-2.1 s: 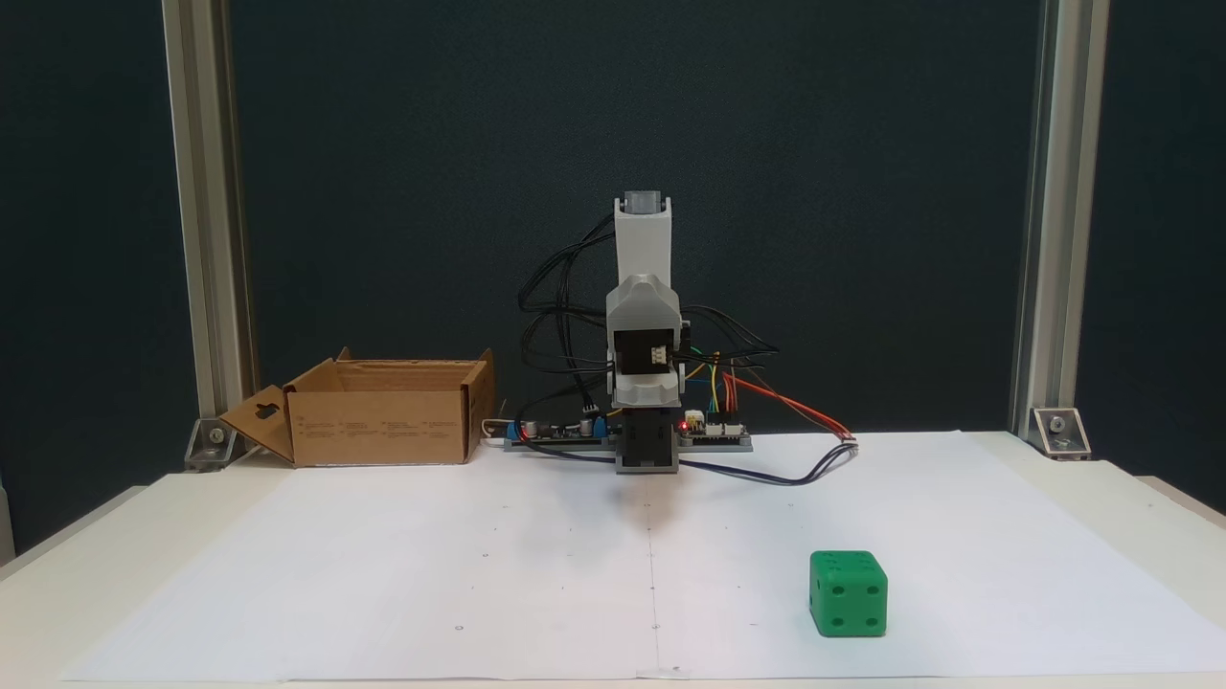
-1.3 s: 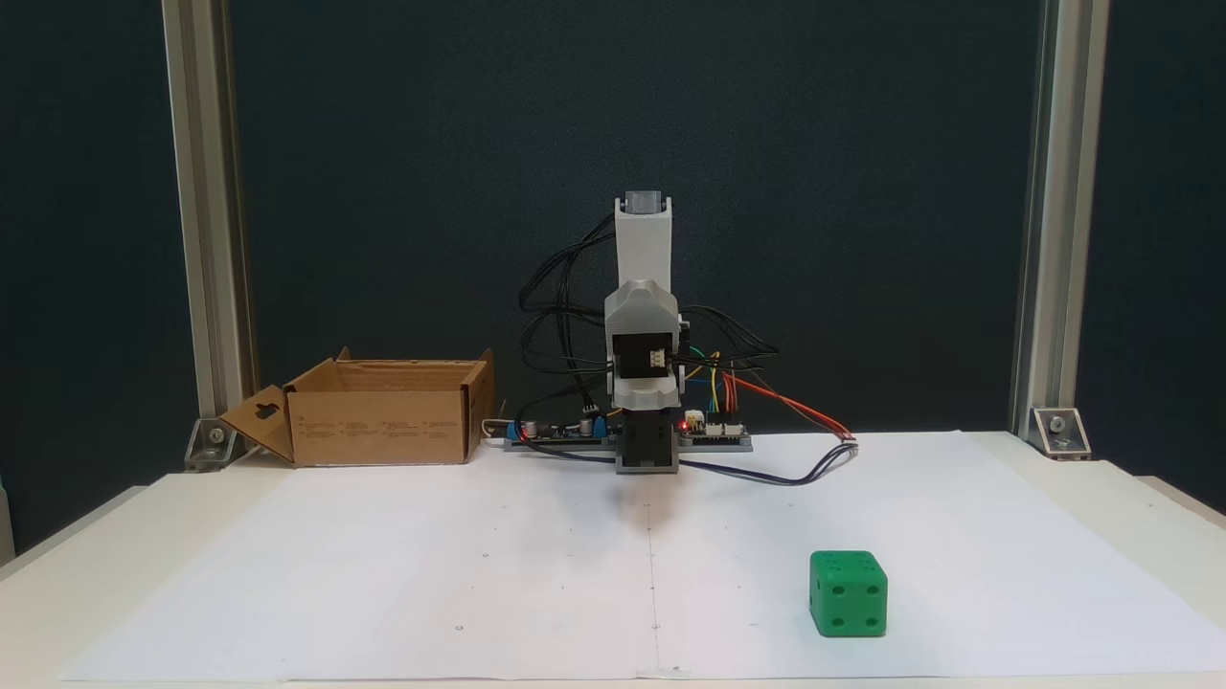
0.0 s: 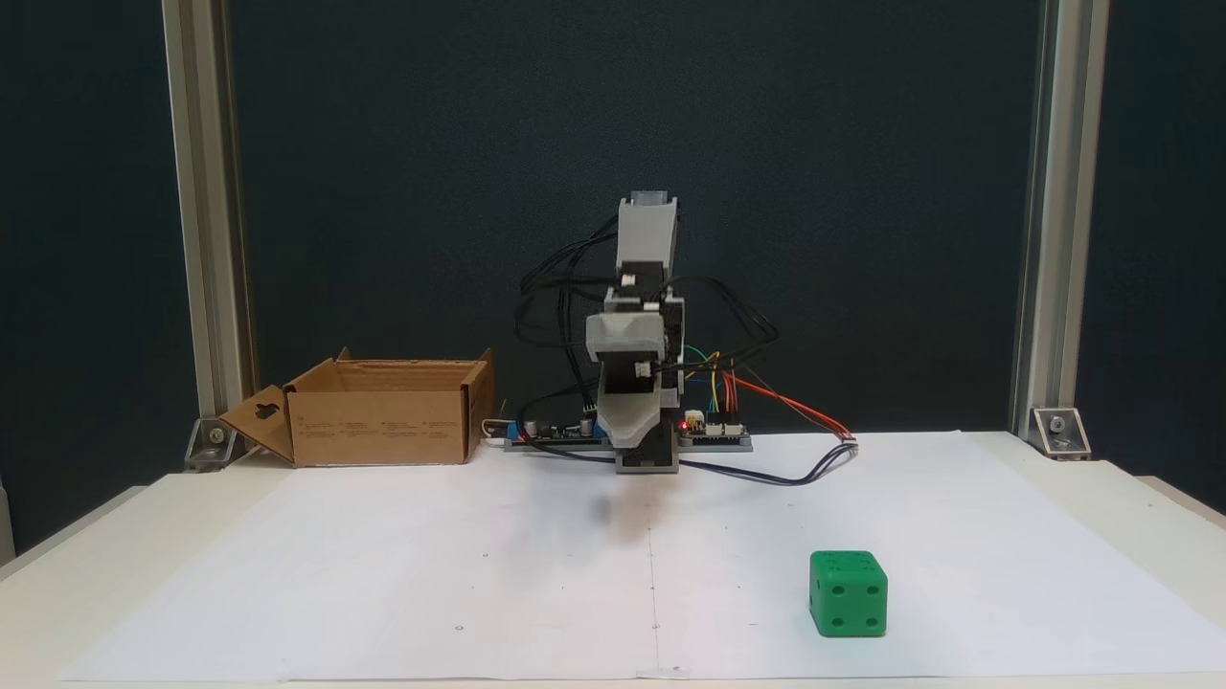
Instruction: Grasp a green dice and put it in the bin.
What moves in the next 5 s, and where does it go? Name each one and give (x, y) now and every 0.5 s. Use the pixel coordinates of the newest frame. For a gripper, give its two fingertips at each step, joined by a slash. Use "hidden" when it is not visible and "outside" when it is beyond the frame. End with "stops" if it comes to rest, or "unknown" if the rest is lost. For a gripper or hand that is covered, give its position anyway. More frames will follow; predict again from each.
gripper: (624, 335)/(632, 412) (626, 311)/(635, 369) (703, 364)/(702, 373) (794, 357)/(778, 367) (856, 441)/(834, 432) (849, 454)/(836, 441) (851, 460)/(839, 446) (853, 501)/(840, 477) (868, 529)/(852, 498) (865, 538)/(852, 505) (858, 565)/(847, 526)

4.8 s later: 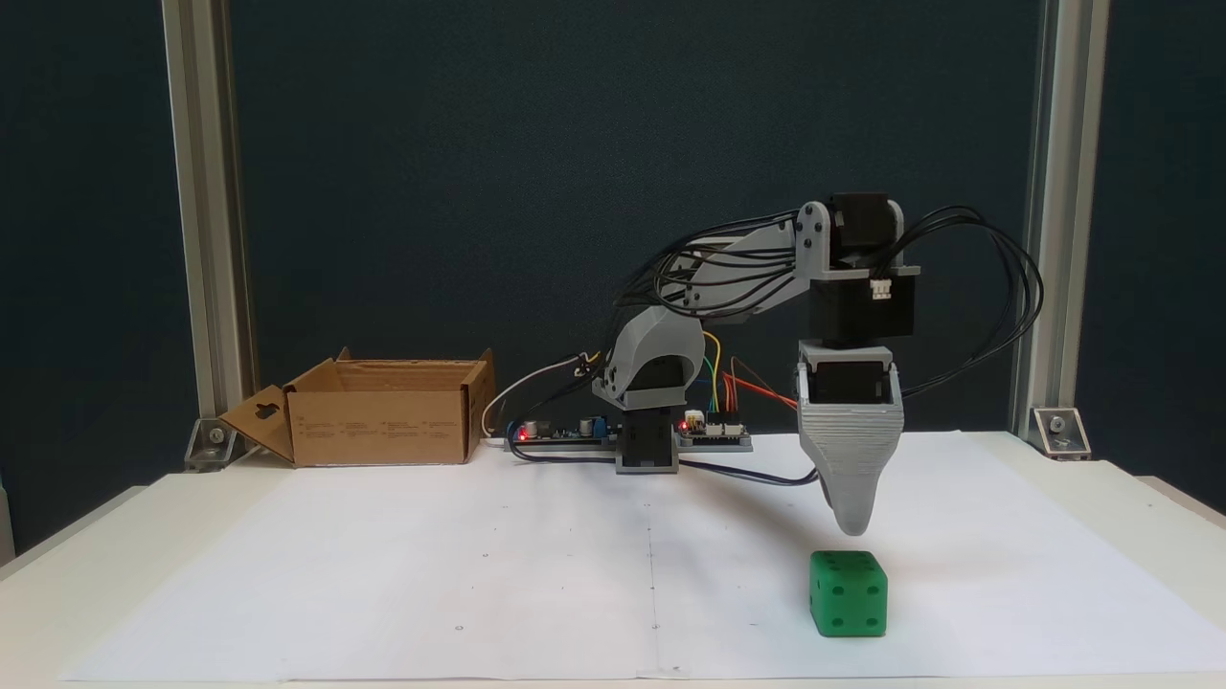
green dice: (849, 593) (849, 593) (849, 593) (849, 593) (849, 593) (849, 593) (849, 593) (846, 593) (762, 496) (658, 374) (553, 299)
gripper: (860, 556)/(848, 518) (865, 574)/(853, 535) (867, 602)/(855, 559) (864, 621)/(852, 574) (857, 642)/(847, 591) (858, 646)/(850, 604) (864, 658)/(856, 619) (855, 651)/(851, 626) (801, 645)/(803, 622) (630, 437)/(655, 442) (518, 329)/(548, 337)

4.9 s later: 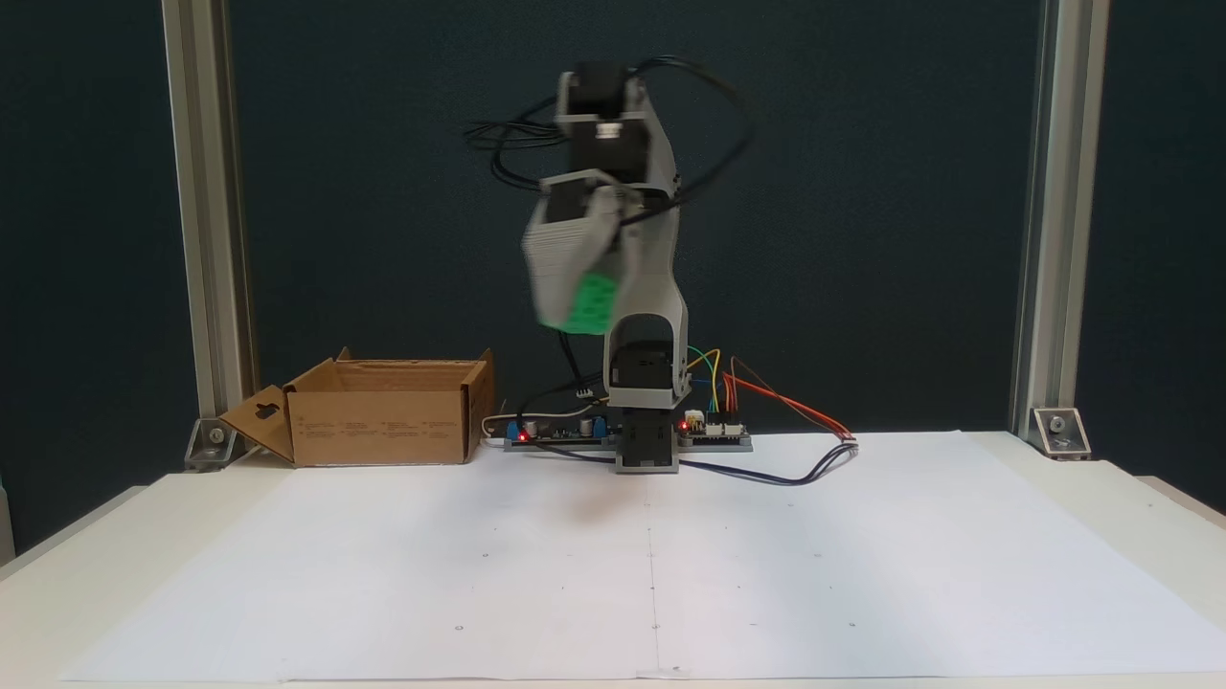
green dice: (579, 300) (450, 295) (400, 323) hidden hidden hidden hidden hidden hidden hidden hidden
gripper: (562, 331)/(589, 338) (413, 312)/(445, 320) (374, 332)/(402, 340) (370, 380)/(406, 385) (323, 345)/(367, 362) (286, 226)/(344, 279) (584, 246)/(600, 306) (675, 230)/(672, 309) (646, 337)/(648, 414) (641, 324)/(643, 406) (641, 275)/(642, 359)

